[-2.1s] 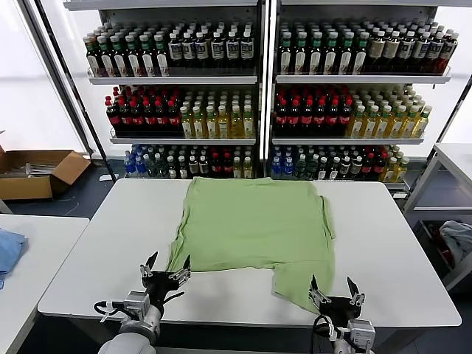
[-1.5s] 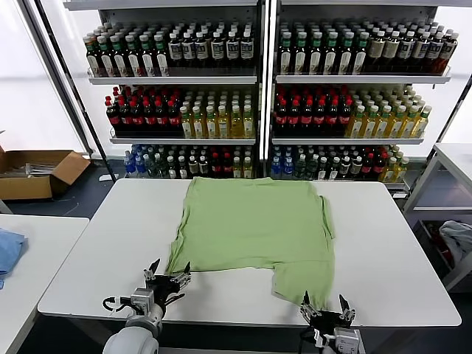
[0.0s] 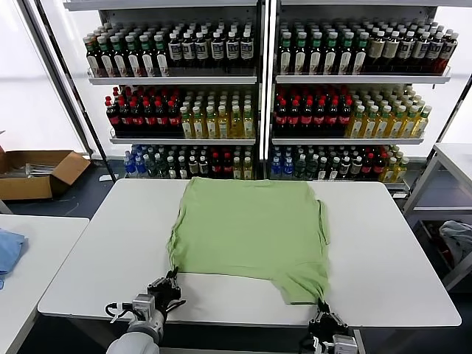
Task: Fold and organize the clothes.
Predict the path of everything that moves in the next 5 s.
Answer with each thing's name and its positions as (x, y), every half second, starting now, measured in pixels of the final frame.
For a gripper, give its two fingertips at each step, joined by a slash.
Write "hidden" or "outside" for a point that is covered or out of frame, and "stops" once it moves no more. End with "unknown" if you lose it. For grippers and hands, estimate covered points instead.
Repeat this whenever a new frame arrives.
light green shirt: (252, 234) (252, 226) (251, 216) (250, 210) (249, 209) (249, 209) (249, 209) (249, 209) (249, 210) (250, 213) (253, 223)
robot's left gripper: (177, 268)/(178, 268) (177, 247)/(178, 247) (175, 226)/(176, 226) (176, 211)/(177, 211) (174, 210)/(183, 210) (164, 212)/(187, 212) (159, 221)/(185, 222) (159, 227)/(185, 228) (163, 229)/(179, 230) (173, 233)/(175, 233) (175, 242)/(176, 242)
robot's right gripper: (323, 291)/(321, 291) (325, 253)/(323, 253) (321, 217)/(319, 217) (310, 202)/(308, 203) (316, 200)/(303, 199) (336, 208)/(308, 206) (343, 224)/(315, 222) (340, 237)/(313, 235) (332, 243)/(317, 242) (326, 246)/(324, 245) (330, 249)/(327, 249)

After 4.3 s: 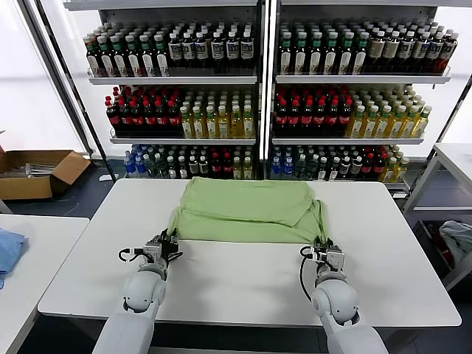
light green shirt: (249, 211) (251, 216) (254, 232) (258, 251) (258, 254) (257, 254) (257, 254) (257, 254) (255, 253) (253, 252) (251, 251)
robot's left gripper: (168, 231)/(176, 231) (175, 239)/(177, 239) (168, 248)/(169, 248) (167, 273)/(170, 273) (158, 260)/(178, 262) (162, 216)/(192, 222) (177, 191)/(202, 196) (181, 193)/(204, 196) (184, 204)/(206, 208) (185, 208)/(202, 210) (196, 212)/(201, 213)
robot's right gripper: (328, 245)/(322, 244) (326, 247)/(324, 246) (338, 266)/(335, 266) (351, 290)/(340, 289) (381, 256)/(348, 250) (358, 196)/(327, 199) (338, 174)/(312, 176) (322, 182)/(298, 183) (315, 191)/(292, 192) (310, 200)/(289, 201) (307, 205)/(300, 205)

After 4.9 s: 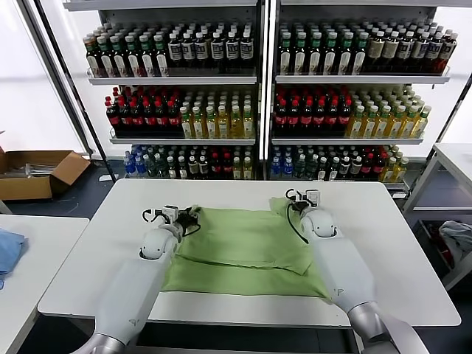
light green shirt: (251, 251) (250, 251) (249, 249) (249, 249) (249, 257) (250, 264) stops
robot's left gripper: (194, 212)/(200, 213) (197, 209)/(199, 209) (192, 197)/(193, 197) (192, 201)/(193, 201) (190, 214)/(192, 214) (186, 228)/(187, 229) (185, 244)/(187, 244) (180, 247)/(185, 248) (162, 240)/(185, 241) (153, 242)/(183, 242) (159, 248)/(188, 247)
robot's right gripper: (307, 205)/(298, 205) (305, 202)/(303, 202) (305, 188)/(303, 188) (319, 197)/(317, 197) (324, 224)/(322, 224) (323, 243)/(321, 243) (323, 254)/(321, 254) (328, 256)/(320, 256) (350, 237)/(323, 235) (354, 229)/(322, 226) (353, 228)/(320, 226)

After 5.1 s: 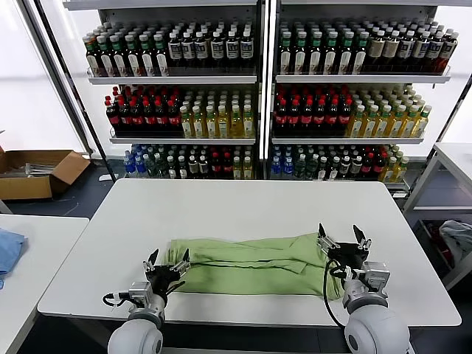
light green shirt: (251, 265) (251, 265) (251, 265) (251, 265) (207, 261) (173, 257) (185, 257) (197, 257) (206, 258) stops
robot's left gripper: (160, 249)/(188, 248) (162, 252)/(190, 251) (170, 257)/(185, 257) (175, 258)/(177, 258) (143, 247)/(144, 247) (84, 227)/(86, 227) (136, 227)/(138, 227) (203, 231)/(204, 231) (233, 240)/(234, 240) (249, 254)/(259, 258) (232, 226)/(259, 230)
robot's right gripper: (353, 229)/(320, 226) (352, 230)/(319, 229) (352, 232)/(319, 230) (351, 230)/(319, 228) (346, 228)/(314, 226) (345, 228)/(313, 227) (357, 233)/(323, 230) (369, 241)/(335, 237) (371, 249)/(336, 244) (360, 248)/(327, 244) (344, 241)/(312, 238)

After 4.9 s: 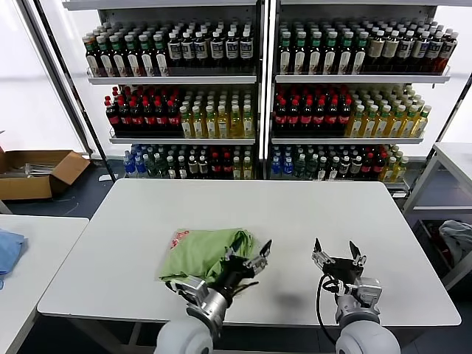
light green shirt: (208, 259) (209, 259) (209, 259) (209, 259) (210, 259) (211, 259) (144, 244) (119, 234) (184, 239) (215, 241) (232, 242)
robot's left gripper: (244, 234)/(269, 239) (174, 219)/(202, 220) (158, 233)/(185, 233) (160, 246)/(185, 245) (170, 250)/(185, 250) (181, 249)/(183, 249) (110, 227)/(113, 227) (85, 209)/(87, 209) (215, 227)/(217, 228) (267, 225)/(270, 226) (279, 213)/(299, 217)
robot's right gripper: (346, 243)/(314, 239) (339, 237)/(306, 234) (337, 236)/(305, 234) (333, 236)/(300, 235) (331, 235)/(299, 234) (334, 234)/(301, 232) (332, 231)/(300, 230) (337, 235)/(304, 234) (356, 249)/(323, 244) (358, 255)/(324, 250) (341, 255)/(310, 249)

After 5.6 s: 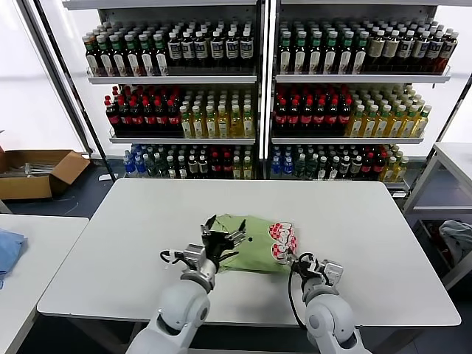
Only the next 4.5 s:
light green shirt: (253, 243) (264, 243) (275, 243) (284, 243) stops
robot's left gripper: (216, 215)/(244, 219) (191, 219)/(219, 222) (179, 219)/(208, 221) (182, 225)/(211, 226) (181, 231)/(210, 232) (182, 237)/(211, 237) (181, 239)/(210, 239) (177, 243)/(207, 243) stops
robot's right gripper: (307, 257)/(287, 251) (293, 256)/(288, 255) (308, 243)/(306, 243) (335, 238)/(323, 239) (320, 246)/(292, 247) (320, 259)/(291, 259) (320, 249)/(290, 248) (301, 215)/(272, 216) (289, 225)/(263, 226) (285, 232)/(260, 234)

